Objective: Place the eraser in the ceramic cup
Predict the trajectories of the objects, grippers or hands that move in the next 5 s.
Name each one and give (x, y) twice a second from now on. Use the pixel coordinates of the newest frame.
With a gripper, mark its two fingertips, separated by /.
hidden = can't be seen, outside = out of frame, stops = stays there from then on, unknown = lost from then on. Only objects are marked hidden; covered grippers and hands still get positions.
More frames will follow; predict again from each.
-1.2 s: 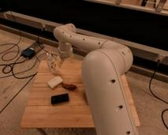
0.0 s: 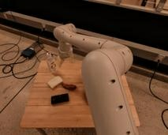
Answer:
robot's right gripper: (59, 69)/(71, 64) (59, 69)/(71, 64) (59, 69)/(71, 64) (59, 71)/(71, 65) (61, 78)/(69, 68) (59, 89)/(66, 77) (56, 97)/(61, 84) (56, 101)/(59, 88) (56, 105)/(59, 92) (56, 106)/(58, 93) (56, 104)/(58, 95)

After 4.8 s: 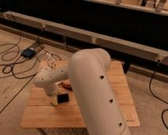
black eraser: (60, 99) (61, 98) (65, 92) (68, 81) (75, 68) (80, 63) (83, 62) (86, 63) (89, 64) (90, 65) (90, 67)
robot's right gripper: (56, 106)/(58, 94) (58, 100)/(58, 97) (60, 94)/(61, 93) (63, 81)/(64, 80) (71, 67)/(72, 66) (76, 61)/(77, 61) (80, 60)/(81, 60) (84, 61)/(85, 61) (86, 62)/(88, 61) (83, 64)/(92, 60) (81, 65)/(95, 61)

